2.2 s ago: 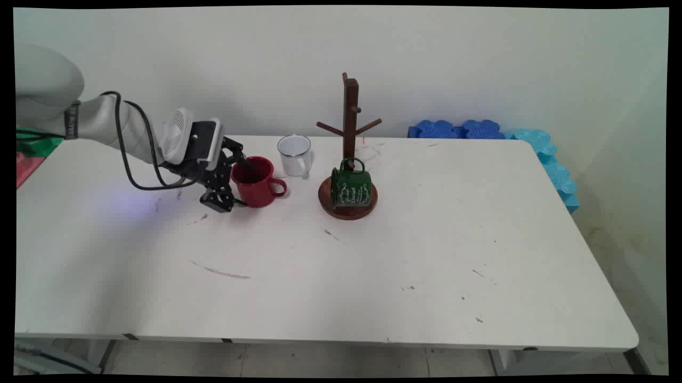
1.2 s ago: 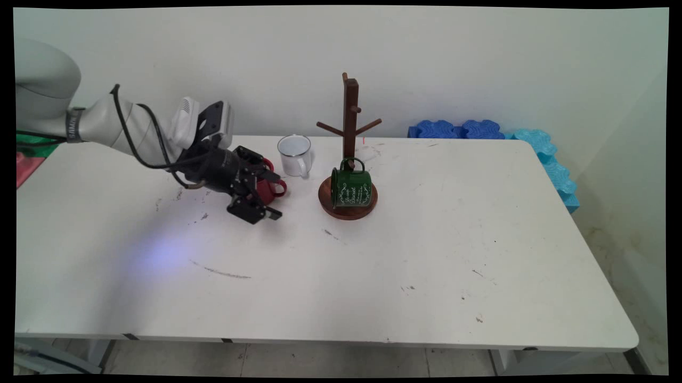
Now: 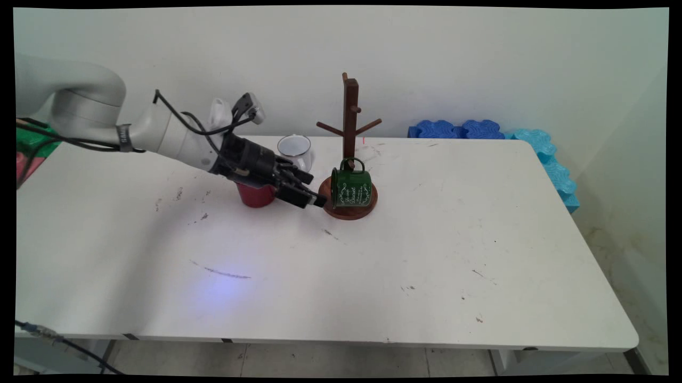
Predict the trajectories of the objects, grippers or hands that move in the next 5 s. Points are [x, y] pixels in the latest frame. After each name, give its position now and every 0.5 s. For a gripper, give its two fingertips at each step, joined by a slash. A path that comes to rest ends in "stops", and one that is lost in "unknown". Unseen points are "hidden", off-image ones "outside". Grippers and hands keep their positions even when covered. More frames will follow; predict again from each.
black robot gripper: [325, 203]/[312, 180] [336, 204]/[324, 183] [346, 207]/[334, 187] [354, 207]/[342, 189] [357, 202]/[350, 190] [359, 196]/[356, 190] [361, 196]/[357, 190] [362, 197]/[359, 192] [363, 202]/[360, 197] [360, 206]/[358, 200] [350, 205]/[347, 199]

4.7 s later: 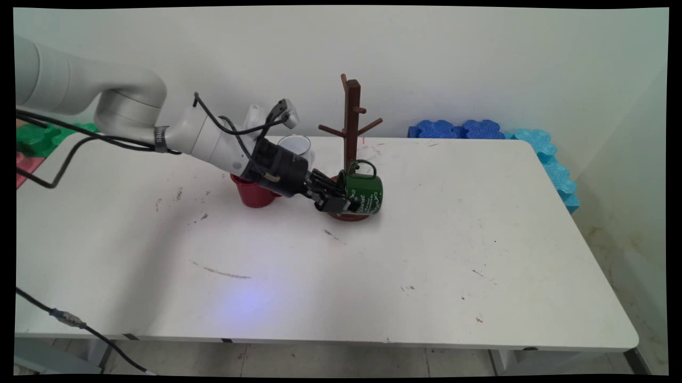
green patterned mug: [360, 191] [345, 188] [327, 188] [309, 190] [290, 193] [272, 195] [261, 193] [246, 199] [239, 207] [233, 214] [231, 221]
black robot gripper: [358, 207]/[356, 201] [342, 203]/[340, 198] [323, 203]/[322, 198] [303, 205]/[302, 199] [282, 207]/[282, 202] [263, 209]/[265, 204] [250, 208]/[253, 203] [234, 214]/[238, 209] [226, 222]/[229, 217] [220, 230]/[224, 224] [218, 235]/[223, 226]

